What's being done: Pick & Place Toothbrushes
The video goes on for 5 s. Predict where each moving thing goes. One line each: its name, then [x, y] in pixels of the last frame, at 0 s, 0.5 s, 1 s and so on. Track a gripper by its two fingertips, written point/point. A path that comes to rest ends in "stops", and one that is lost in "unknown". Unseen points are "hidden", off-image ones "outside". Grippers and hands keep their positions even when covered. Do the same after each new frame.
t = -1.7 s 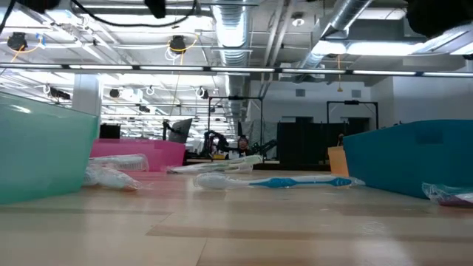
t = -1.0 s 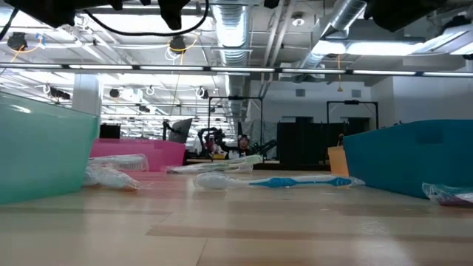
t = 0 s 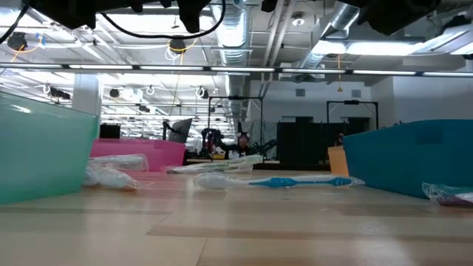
wrapped light blue toothbrush: [239, 2] [223, 3] [159, 12] [86, 24] hidden hidden hidden hidden hidden hidden hidden
robot's left gripper: outside outside outside [6, 48]/[2, 45] outside outside outside outside [124, 10]/outside [159, 46]/[163, 45] outside
robot's right gripper: outside outside outside outside outside outside outside outside outside outside/[246, 4] outside

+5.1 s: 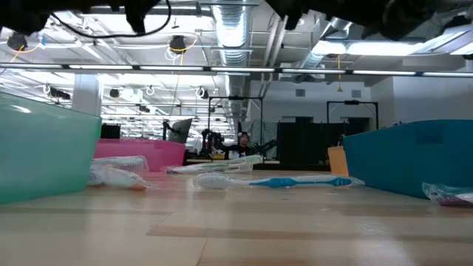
robot's left gripper: outside outside outside outside outside [170, 32]/[165, 24] [182, 81]/[182, 78] [186, 88]/[187, 86] [186, 103]/[187, 100] [191, 133]/[193, 131] [200, 145]/[203, 144]
robot's right gripper: outside outside outside outside outside outside/[240, 19] [246, 8]/[241, 29] [227, 56]/[228, 64] [225, 95]/[227, 99] [229, 91]/[229, 96] [233, 96]/[232, 101]

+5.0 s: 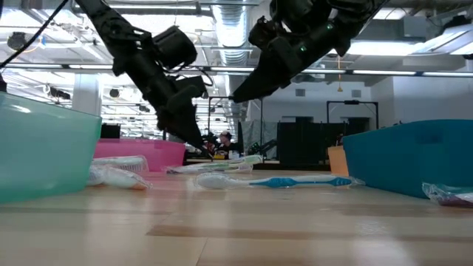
robot's left gripper: [200, 145]/[203, 144] [202, 149]/[205, 148] [198, 155]/[201, 154] [200, 160]/[203, 159] [207, 154]/[209, 154] [207, 156]/[208, 156] [212, 174]/[214, 175] [204, 183]/[204, 183] [209, 151]/[209, 151] [203, 161]/[206, 163] [198, 167]/[200, 168]

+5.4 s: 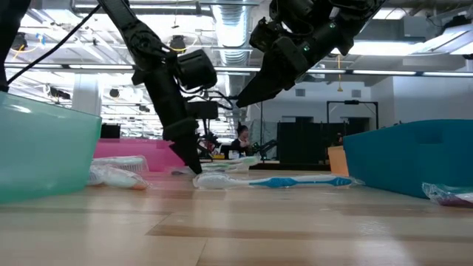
wrapped grey toothbrush: [210, 170] [210, 170] [208, 171] [169, 156] [145, 152] [144, 116] [137, 118] [133, 142] hidden hidden hidden
wrapped green toothbrush: [223, 165] [222, 165] [214, 164] [211, 172] [201, 176] [184, 171] [177, 168] stops
robot's left gripper: [198, 170]/[199, 172] [197, 171]/[198, 172] [184, 172]/[183, 172] [139, 141]/[139, 141] [115, 143]/[114, 143] [125, 111]/[124, 111] [128, 113]/[128, 113] [127, 142]/[127, 142] [118, 129]/[123, 137] [142, 89]/[150, 85] [168, 61]/[168, 45]
robot's right gripper: [237, 100]/[235, 105] [237, 100]/[235, 105] [236, 99]/[235, 105] [236, 98]/[235, 105] [239, 101]/[237, 107] [239, 101]/[237, 108] [239, 99]/[236, 106] [239, 99]/[236, 106] [239, 99]/[236, 106] [237, 96]/[235, 103] [233, 87]/[232, 99]

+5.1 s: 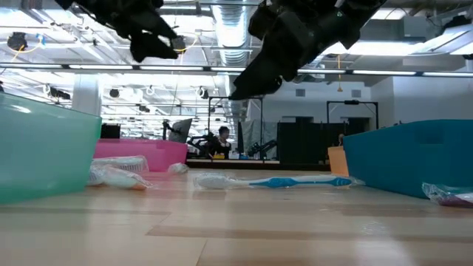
robot's left gripper: [176, 56]/[174, 39] outside outside outside outside outside outside outside outside stops
robot's right gripper: [233, 84]/[231, 96] outside outside outside outside outside outside outside outside outside outside

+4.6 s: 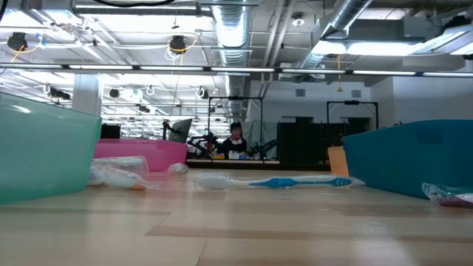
wrapped purple toothbrush: [451, 196] [451, 196] [451, 196] [451, 196] [447, 197] [449, 189] [445, 156] [409, 91] [372, 63] [347, 65] [331, 66]
teal blue plastic bin: [414, 157] [411, 158] [411, 158] [411, 157] [409, 149] [407, 155] [406, 160] stops
robot's left gripper: outside outside outside outside outside outside outside outside [204, 9]/outside [253, 41]/[244, 39] [251, 52]/[241, 48]
robot's right gripper: outside outside outside outside outside outside outside outside [336, 57]/[336, 58] [319, 88]/[319, 88] [296, 68]/[296, 68]

